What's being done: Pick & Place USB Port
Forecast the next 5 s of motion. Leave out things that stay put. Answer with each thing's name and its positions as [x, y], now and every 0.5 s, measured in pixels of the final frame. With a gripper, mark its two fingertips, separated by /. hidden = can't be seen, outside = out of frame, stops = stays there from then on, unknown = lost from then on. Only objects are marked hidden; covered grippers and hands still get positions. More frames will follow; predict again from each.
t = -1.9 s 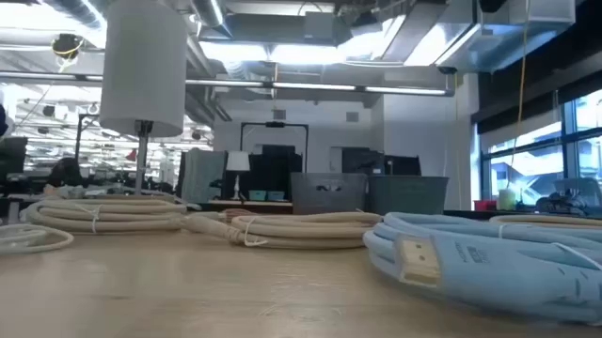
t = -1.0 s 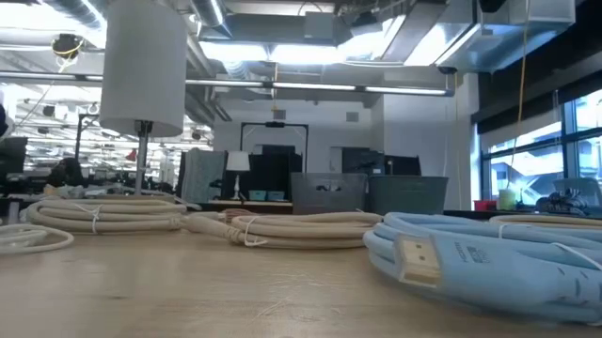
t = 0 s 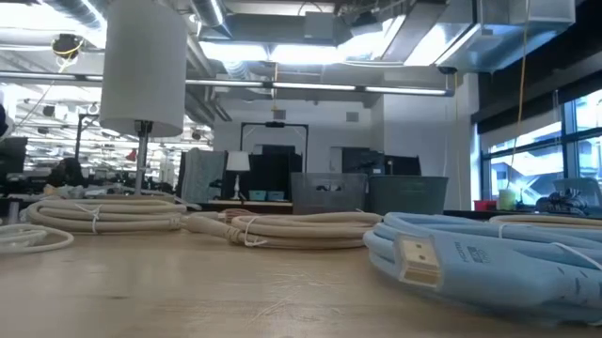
robot's left gripper: outside outside outside [259, 31]/[259, 31] [270, 23]/[270, 22] [258, 7]/[258, 7] [257, 6]/[257, 6] [257, 6]/[257, 6] [257, 7]/[257, 7] [256, 10]/[256, 9] [255, 14]/[255, 13]
robot's right gripper: outside outside outside [453, 41]/[452, 43] [494, 100]/[488, 108] [545, 175]/[532, 181] [465, 182]/[467, 194] [409, 170]/[422, 182] [443, 185]/[455, 192] [458, 190]/[467, 195] [460, 189]/[467, 194]

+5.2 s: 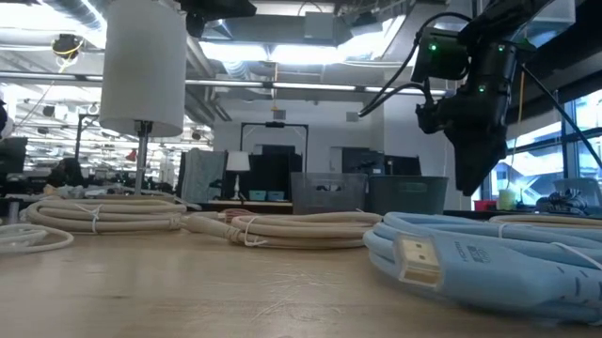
robot's right gripper: [461, 189]/[468, 194] [462, 188]/[468, 194] [462, 188]/[468, 194] [460, 188]/[467, 194] [460, 188]/[466, 194] [440, 181]/[447, 189] [408, 156]/[416, 172] [541, 185]/[531, 194] [526, 179]/[516, 192] [517, 202]/[506, 203] [555, 238]/[538, 236]

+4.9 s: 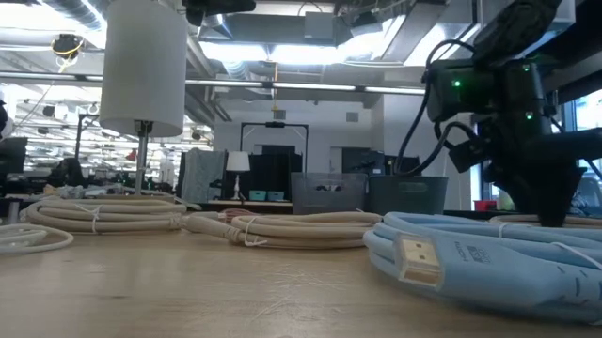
beige coiled USB cable: [555, 226] [538, 223] [508, 202] [456, 116] [417, 37] hidden hidden [398, 9] [401, 3] [391, 5] [389, 3]
robot's left gripper: [254, 8]/[255, 8] [254, 8]/[255, 8] [255, 8]/[255, 8] [255, 8]/[255, 8] [255, 8]/[255, 8] outside outside outside outside outside outside
robot's right gripper: [556, 237]/[538, 235] [542, 237]/[540, 236] [486, 205]/[485, 205] [461, 113]/[461, 114] [417, 25]/[418, 26] outside outside [392, 14]/[392, 15] [388, 6]/[388, 8] [380, 10]/[380, 11] [379, 3]/[379, 5]

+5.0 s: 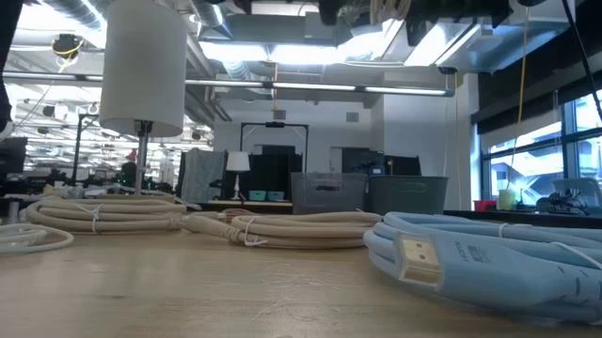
beige coiled USB cable: [389, 3] [382, 5] [381, 5] [383, 7] [387, 8] [387, 8] [381, 7] [374, 4] [367, 4] [368, 5] [363, 9]
robot's right gripper: [379, 3]/[379, 5] [371, 9]/[370, 11] [371, 7]/[370, 10] outside/[379, 17] outside outside outside outside outside outside outside

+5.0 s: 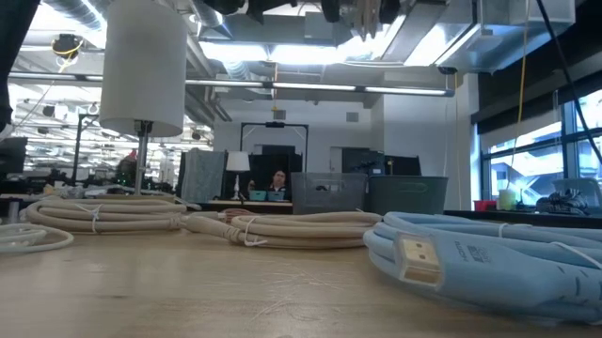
beige coiled USB cable: [363, 9] [378, 28] [390, 51] [403, 74] [416, 97] [422, 124] [420, 149] [420, 163] [421, 164] [422, 163] [412, 150]
robot's left gripper: outside outside [373, 8]/outside outside outside outside outside outside outside stops
robot's right gripper: outside [361, 26]/[361, 29] [372, 72]/[373, 74] [388, 64]/[388, 67] [398, 69]/[397, 72] [405, 95]/[404, 98] [398, 124]/[398, 127] [400, 141]/[399, 144] [399, 129]/[398, 138] [399, 130]/[398, 137] [395, 115]/[391, 131]

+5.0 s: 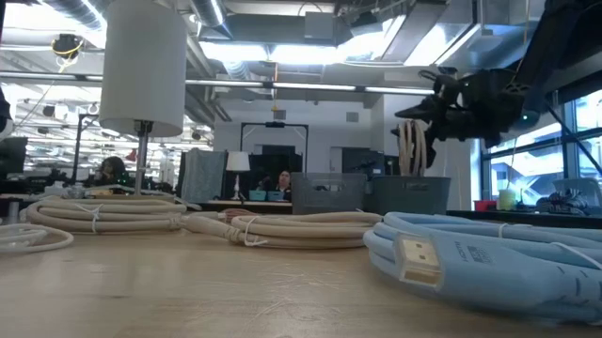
beige coiled USB cable: [412, 150] [407, 147] [395, 161] [391, 167] [386, 173] [386, 175] hidden hidden hidden hidden hidden
robot's right gripper: [395, 115]/[391, 131] [387, 113]/[384, 125] [380, 134]/[380, 135] [372, 147]/[372, 148] [364, 151]/[364, 154] [364, 154]/[368, 171] [360, 123]/[362, 140] [376, 43]/[373, 65] outside outside/[456, 34] [434, 3]/[424, 46]

